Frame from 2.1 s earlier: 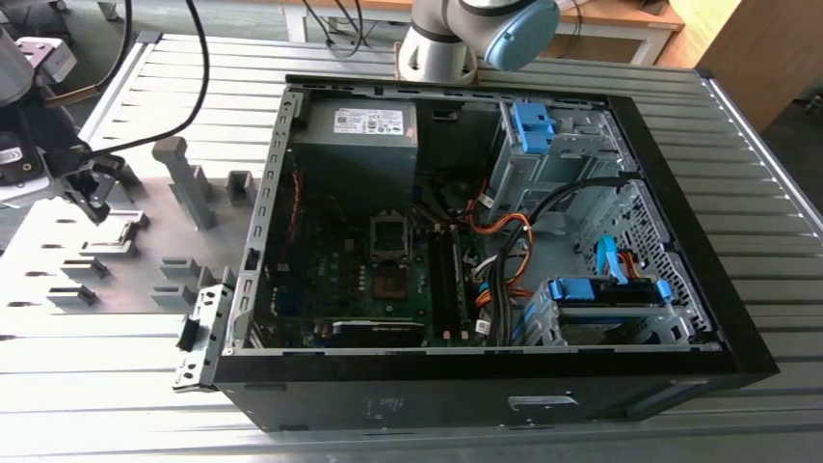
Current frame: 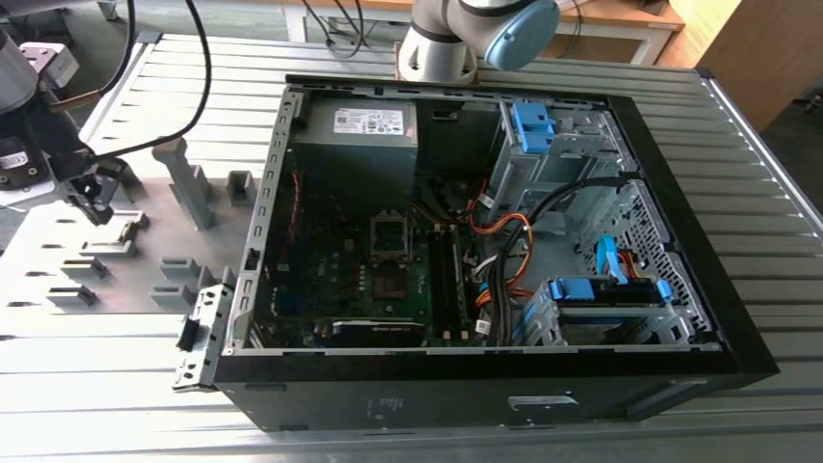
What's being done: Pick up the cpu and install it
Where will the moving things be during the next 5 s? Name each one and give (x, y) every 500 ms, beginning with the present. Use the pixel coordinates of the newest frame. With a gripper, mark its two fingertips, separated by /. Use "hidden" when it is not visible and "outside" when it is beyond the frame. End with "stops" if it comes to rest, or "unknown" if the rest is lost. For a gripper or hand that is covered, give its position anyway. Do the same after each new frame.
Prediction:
gripper: (111, 229)/(109, 229) (118, 229)/(102, 229) (127, 228)/(91, 228) (130, 228)/(88, 228) (133, 232)/(92, 232) (135, 235)/(94, 235) (137, 237)/(96, 237) stops

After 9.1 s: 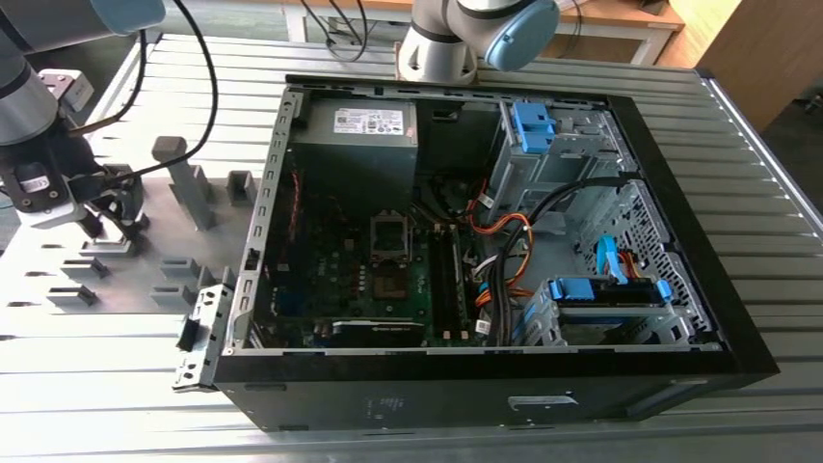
square silver CPU: (112, 231) (110, 229) (109, 228) (109, 228) (108, 227) (107, 226) (105, 223) (101, 219) (97, 215) (93, 211) (89, 206)
gripper: (136, 243)/(106, 243) (134, 240)/(103, 240) (134, 239)/(103, 239) (134, 239)/(103, 239) (134, 239)/(103, 239) (133, 238)/(102, 239) (130, 234)/(99, 235) (125, 228)/(93, 229) (122, 224)/(89, 225) (120, 221)/(86, 222) (116, 217)/(83, 218)

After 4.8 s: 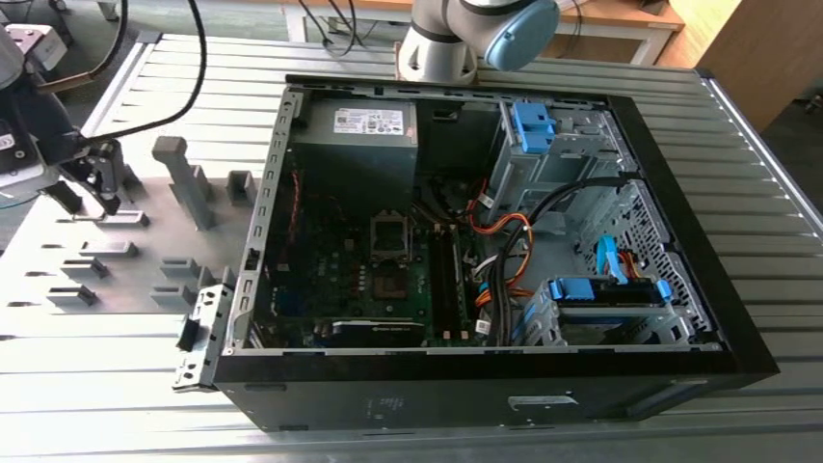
square silver CPU: (91, 208) (86, 202) (79, 193) (71, 183) (63, 174) (57, 166) (50, 158) (45, 151) (40, 145) (35, 138) (30, 132)
gripper: (118, 219)/(85, 220) (113, 213)/(79, 214) (106, 205)/(72, 205) (99, 196)/(63, 196) (92, 186)/(55, 186) (84, 176)/(46, 176) (77, 168)/(38, 168) (77, 168)/(38, 168) (76, 167)/(37, 167) (70, 158)/(30, 158) (62, 147)/(21, 147)

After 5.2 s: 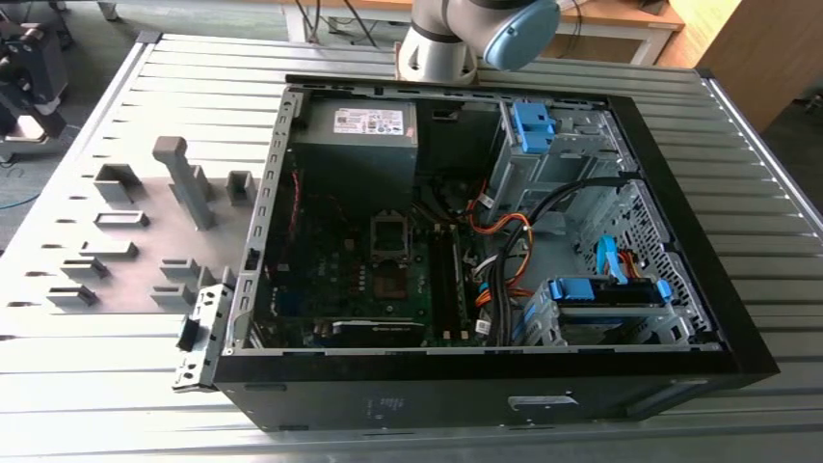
square silver CPU: (28, 130) (22, 120) (19, 117) (21, 117) (26, 117) (37, 118) (47, 118) (58, 118) (71, 118) (82, 119) (95, 120)
gripper: (58, 143)/(17, 143) (51, 133)/(9, 133) (50, 132)/(8, 132) (50, 131)/(7, 131) (56, 132)/(13, 132) (64, 132)/(22, 132) (75, 132)/(33, 132) (85, 132)/(43, 132) (97, 132)/(55, 132) (109, 132)/(67, 132) (123, 132)/(82, 132)

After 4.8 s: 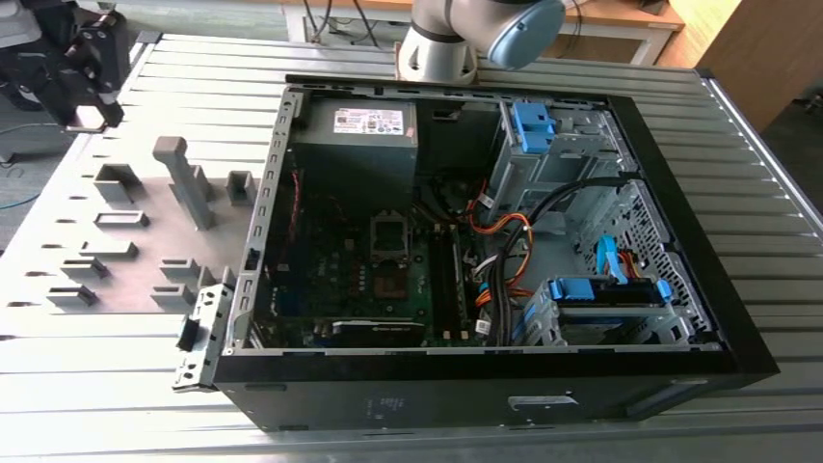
square silver CPU: (89, 120) (105, 121) (122, 122) (138, 123) (154, 123) (170, 124) (185, 124) (200, 125) (213, 125) (227, 126) (235, 126)
gripper: (117, 132)/(76, 132) (132, 132)/(90, 132) (148, 132)/(106, 132) (164, 132)/(123, 132) (179, 133)/(139, 132) (194, 133)/(154, 133) (209, 133)/(169, 133) (223, 133)/(183, 133) (237, 133)/(197, 133) (251, 133)/(211, 133) (264, 133)/(224, 133)

